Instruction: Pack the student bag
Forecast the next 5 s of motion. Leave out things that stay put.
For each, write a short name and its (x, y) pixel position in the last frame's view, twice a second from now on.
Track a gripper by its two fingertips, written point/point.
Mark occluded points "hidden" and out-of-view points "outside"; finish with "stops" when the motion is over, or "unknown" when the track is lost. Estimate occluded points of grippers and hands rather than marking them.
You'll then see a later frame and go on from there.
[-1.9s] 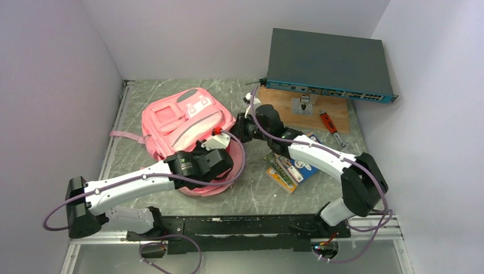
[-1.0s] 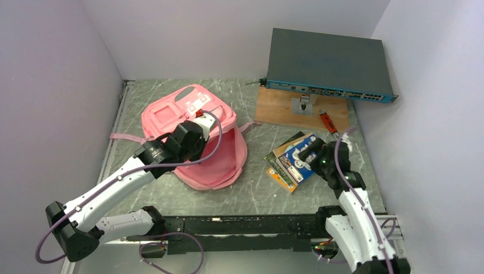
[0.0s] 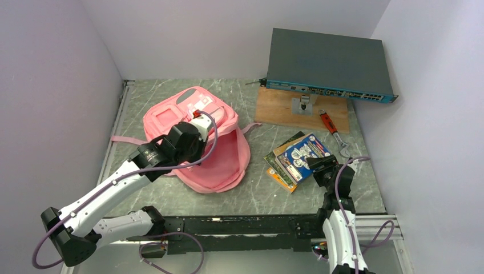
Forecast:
pink backpack: (197, 139) (197, 139) (197, 139) (197, 140) (205, 143) (214, 145) (213, 145) (211, 144) (209, 144) (209, 143) (211, 139)
blue book: (304, 157) (305, 154) (285, 155) (246, 163) (222, 154) (213, 141) hidden hidden hidden hidden hidden
robot's left gripper: (204, 151)/(204, 151) (204, 152)/(204, 152) (201, 150)/(201, 150) (201, 149)/(201, 149) (204, 146)/(204, 146) (213, 147)/(213, 147) (209, 145)/(209, 145) (210, 140)/(210, 140) (206, 141)/(206, 141) (207, 140)/(207, 140) (212, 138)/(212, 138)
robot's right gripper: (309, 159)/(314, 169) (314, 155)/(316, 158) (294, 150)/(297, 152) (253, 155)/(255, 157) (225, 140)/(227, 143) (215, 127)/(216, 130) (214, 122)/(216, 125) (208, 119)/(210, 122) (208, 130)/(209, 131) (205, 130)/(208, 133) (203, 128)/(205, 131)

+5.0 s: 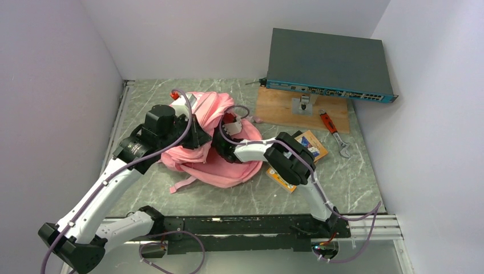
pink backpack: (211, 139) (208, 142) (209, 142) (226, 142) (220, 143) (214, 144) stops
robot's left gripper: (211, 138)/(211, 138) (206, 140)/(206, 140) (203, 142)/(203, 142) (205, 143)/(205, 143) (195, 143)/(195, 143) (193, 147)/(193, 147) (198, 147)/(198, 147) stops
robot's right gripper: (202, 127)/(204, 130) (202, 135)/(213, 143) (221, 152)/(238, 150) (259, 146)/(277, 145) (242, 147)/(258, 148) (239, 141)/(254, 141) (299, 143)/(316, 153) (324, 149)/(331, 164) (323, 149)/(328, 158) (324, 152)/(325, 153) (324, 154)/(328, 160)

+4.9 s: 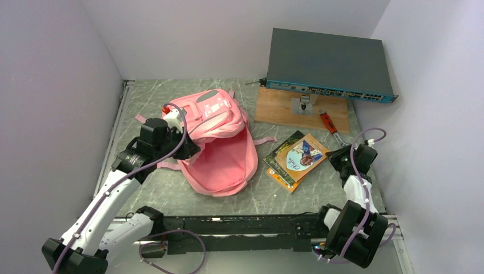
tan book with oval illustration: (302, 157) (298, 157) (301, 158) (302, 158) (302, 155) (295, 150) (253, 144) (225, 146) (211, 137) hidden hidden
robot's right gripper: (327, 153)/(329, 155) (316, 155)/(320, 164) (324, 155)/(325, 157) (318, 151)/(324, 163) (323, 155)/(323, 156) (309, 140)/(310, 141) (266, 126)/(266, 127) (235, 139)/(235, 139) (230, 130)/(230, 130) (220, 118)/(220, 118) (214, 120)/(218, 125)

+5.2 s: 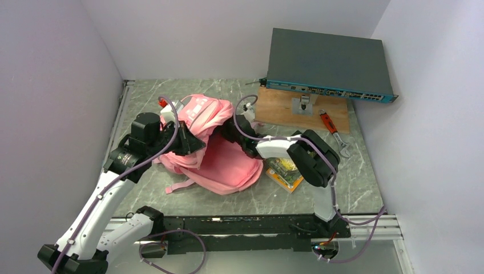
pink backpack: (211, 144) (212, 146) (209, 146) (202, 145) (196, 147) stops
blue book: (205, 126) hidden hidden hidden (191, 131) (191, 131) hidden hidden hidden hidden hidden
dark green and gold book: (293, 157) (293, 157) (293, 157) (293, 157) (293, 157) (294, 157) (295, 157) (297, 156) (296, 155) (294, 152) (284, 149)
orange book: (292, 167) (292, 167) (292, 167) (292, 167) (292, 167) (292, 167) (292, 167) (292, 167) (288, 168) (278, 172) (271, 175)
robot's left gripper: (205, 144)/(205, 144) (204, 146)/(204, 146) (199, 147)/(199, 147) (191, 145)/(191, 145) (178, 148)/(178, 148) (175, 150)/(175, 150) (173, 150)/(173, 150) (173, 151)/(173, 151) (174, 150)/(174, 150) (178, 149)/(178, 149) (180, 149)/(180, 149)
robot's right gripper: (211, 124)/(221, 130) (218, 143)/(232, 144) (253, 142)/(274, 141) (270, 159)/(292, 156) (264, 166)/(283, 159) (264, 163)/(278, 156) (266, 161)/(278, 154) (270, 159)/(274, 156) (278, 151)/(279, 150) (288, 144)/(291, 144) (282, 138)/(285, 138)

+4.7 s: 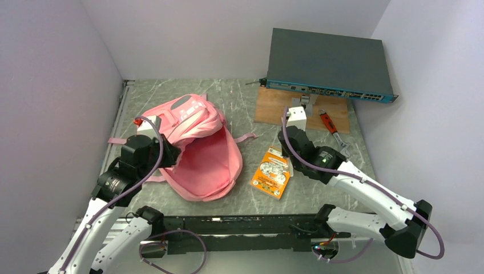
dark green and gold book: (293, 151) (275, 148) (254, 148) (231, 153) (221, 160) (223, 168) (224, 173) (224, 173) (223, 173) (224, 171) (220, 163)
robot's left gripper: (179, 149)/(179, 149) (182, 149)/(182, 149) (182, 146)/(182, 146) (181, 144)/(181, 144) (183, 145)/(183, 145) (189, 149)/(189, 149) (191, 148)/(191, 148) (190, 148)/(190, 148) (190, 148)/(190, 148) (189, 148)/(189, 148) (186, 146)/(186, 146)
robot's right gripper: (286, 140)/(289, 139) (282, 136)/(284, 136) (257, 143)/(258, 141) (242, 146)/(242, 143) (227, 161)/(227, 158) (235, 182)/(237, 174) (239, 198)/(253, 181) (238, 191)/(255, 192) (236, 192)/(244, 199) (235, 189)/(235, 189) (243, 176)/(244, 177)

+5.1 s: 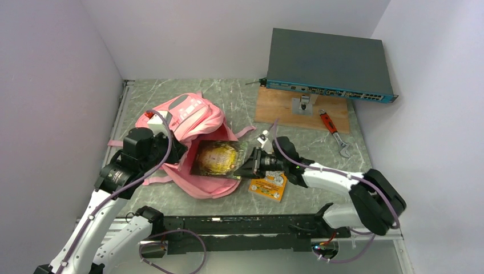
dark green and gold book: (218, 160) (210, 150) (204, 141) (201, 138) (201, 137) (200, 134) hidden hidden hidden hidden hidden
robot's right gripper: (235, 173)/(236, 174) (216, 159)/(217, 160) (205, 151)/(206, 151) (211, 139)/(217, 147) (205, 154)/(210, 160) (207, 141)/(208, 142) (202, 136)/(207, 140) (185, 141)/(190, 145) (184, 134)/(190, 138) (207, 143)/(218, 145) (266, 154)/(285, 159)

